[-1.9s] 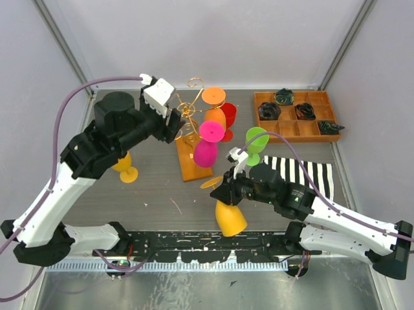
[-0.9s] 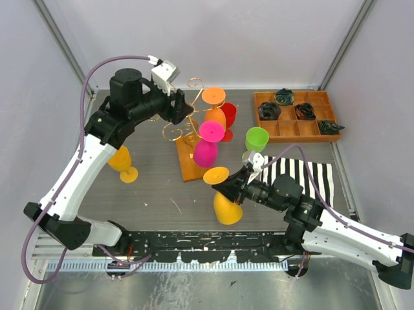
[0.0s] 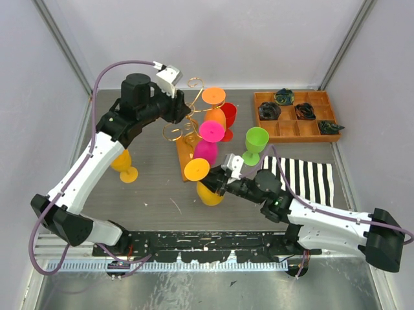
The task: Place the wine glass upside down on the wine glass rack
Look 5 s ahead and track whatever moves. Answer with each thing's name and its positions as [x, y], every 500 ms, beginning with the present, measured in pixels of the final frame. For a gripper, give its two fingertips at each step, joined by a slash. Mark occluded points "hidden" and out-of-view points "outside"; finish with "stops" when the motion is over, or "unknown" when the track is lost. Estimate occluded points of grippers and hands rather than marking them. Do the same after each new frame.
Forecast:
yellow wine glass: [206, 183] [199, 171] [192, 159] [188, 153] [184, 148] [182, 144] [182, 144] [182, 144] [181, 143] [183, 145] [185, 146]
pink wine glass: [208, 144] [208, 144] [208, 143] [208, 143] [209, 142] [210, 141] [210, 139] [210, 137] [210, 136] [210, 135] [210, 132]
orange wine glass: [214, 111] [214, 111] [214, 111] [214, 111] [214, 111] [214, 111] [212, 109] [210, 107] [207, 105] stops
robot's right gripper: [195, 175]/[196, 172] [192, 156]/[194, 153] [185, 146]/[188, 143] [182, 140]/[185, 138] [179, 135]/[182, 132] [178, 132]/[180, 130] [174, 131]/[177, 129] [171, 132]/[174, 129] [172, 132]/[174, 130] [172, 135]/[174, 132] [174, 136]/[176, 134]

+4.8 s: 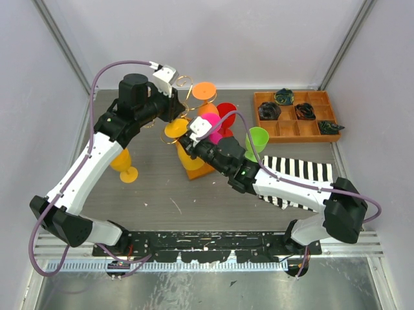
yellow wine glass: [186, 147] [184, 145] [182, 145] [181, 145] [180, 147] [179, 149] [179, 149] stops
robot's right gripper: [174, 136]/[177, 134] [173, 135]/[175, 133] [169, 135]/[172, 133] [168, 136]/[170, 133] [167, 137]/[169, 135] [166, 139]/[168, 136] [166, 140]/[168, 137] [166, 140]/[168, 137] stops

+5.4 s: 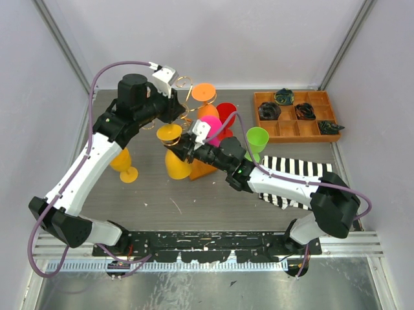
yellow wine glass: [175, 154] [169, 157] [173, 157] [180, 154] [187, 150] [193, 147] [193, 147] [193, 147] [194, 147] [193, 150] [192, 151]
robot's left gripper: [181, 107]/[184, 109] [182, 106]/[185, 108] [182, 106]/[185, 108] [183, 105]/[186, 107] [183, 105]/[185, 107] [183, 105]/[185, 107] [183, 105]/[185, 107] [183, 105]/[186, 107] [185, 97]/[193, 101] [174, 94]/[187, 101] [172, 101]/[186, 109]
robot's right gripper: [164, 146]/[167, 140] [161, 153]/[163, 147] [167, 151]/[169, 146] [174, 147]/[177, 143] [181, 141]/[184, 138] [186, 138]/[192, 134] [190, 141]/[197, 135] [207, 159]/[215, 151] [223, 181]/[231, 173] [225, 183]/[233, 176] [227, 184]/[235, 177]

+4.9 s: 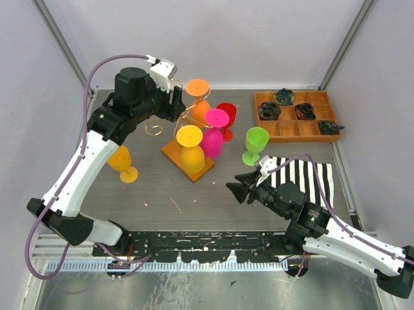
yellow wine glass: [192, 151] [193, 150] [194, 149] [201, 145] [201, 130] [201, 126] stops
gold wire rack with wooden base: [183, 134] [183, 133] [182, 132] [180, 129] [173, 125] stops
pink wine glass: [214, 133] [214, 131] [214, 130] [215, 122] [203, 107] [201, 103] stops
orange wine glass: [199, 103] [198, 102] [196, 101] [187, 99] [173, 94] [169, 92] stops
robot's left gripper: [170, 99]/[185, 107] [180, 106]/[185, 109] [181, 106]/[183, 108] [176, 106]/[179, 107] [166, 99]/[169, 99] [166, 97]/[169, 97] [158, 89]/[169, 86] [139, 94]/[160, 96] [107, 145]/[131, 146] [103, 162]/[129, 163] [97, 169]/[123, 169]
robot's right gripper: [226, 184]/[235, 177] [226, 185]/[234, 178] [224, 188]/[232, 181] [223, 187]/[231, 180] [223, 188]/[231, 181] [223, 189]/[231, 182] [223, 189]/[231, 182] [224, 189]/[243, 181] [230, 189]/[250, 184] [223, 185]/[245, 180] [177, 196]/[196, 184]

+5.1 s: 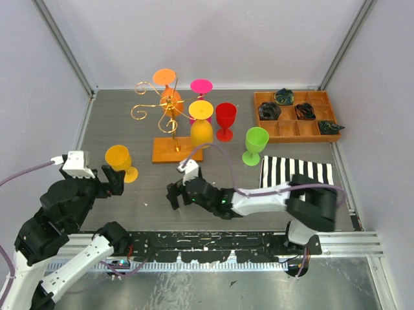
yellow wine glass: [121, 163] [121, 163] [121, 163] [121, 163] [121, 163] [121, 161] [123, 159] [126, 157] [134, 164] [153, 186] [200, 183]
robot's left gripper: [98, 170]/[123, 170] [100, 173]/[125, 173] [101, 173]/[126, 173] [101, 173]/[127, 174] [101, 173]/[127, 174] [102, 173]/[127, 174] [103, 173]/[128, 174] [102, 173]/[128, 174] [91, 171]/[117, 171] [79, 168]/[102, 166] [131, 164]/[151, 163]
robot's right gripper: [168, 195]/[187, 183] [135, 193]/[150, 179] [126, 186]/[140, 170] [125, 180]/[138, 166] [122, 176]/[133, 164] [123, 172]/[133, 161] [125, 169]/[130, 163] [127, 167]/[128, 165] [137, 173]/[138, 171] [155, 196]/[157, 193] [188, 199]/[190, 197]

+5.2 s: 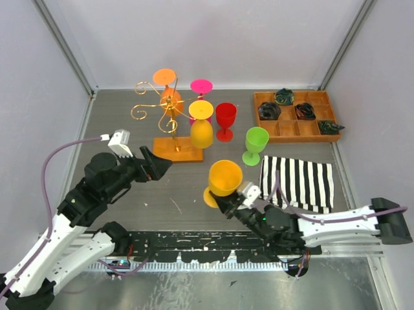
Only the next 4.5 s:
yellow wine glass: [223, 182] [244, 178] [251, 173] [253, 169] [253, 169] [252, 170] [243, 170] [223, 170] [197, 169] [187, 174]
robot's left gripper: [153, 162]/[171, 161] [198, 171]/[211, 175] [218, 171]/[225, 174] [225, 175]/[230, 177] [231, 177]/[232, 177] [229, 176]/[229, 176] [219, 172]/[219, 172] [194, 168]/[194, 168] [165, 165]/[165, 165] [157, 168]/[157, 168]
robot's right gripper: [210, 190]/[212, 188] [229, 183]/[231, 181] [228, 175]/[231, 173] [231, 169]/[233, 167] [230, 170]/[232, 168] [228, 171]/[232, 168] [225, 175]/[234, 168] [222, 188]/[235, 176] [229, 197]/[246, 189] [224, 208]/[247, 200]

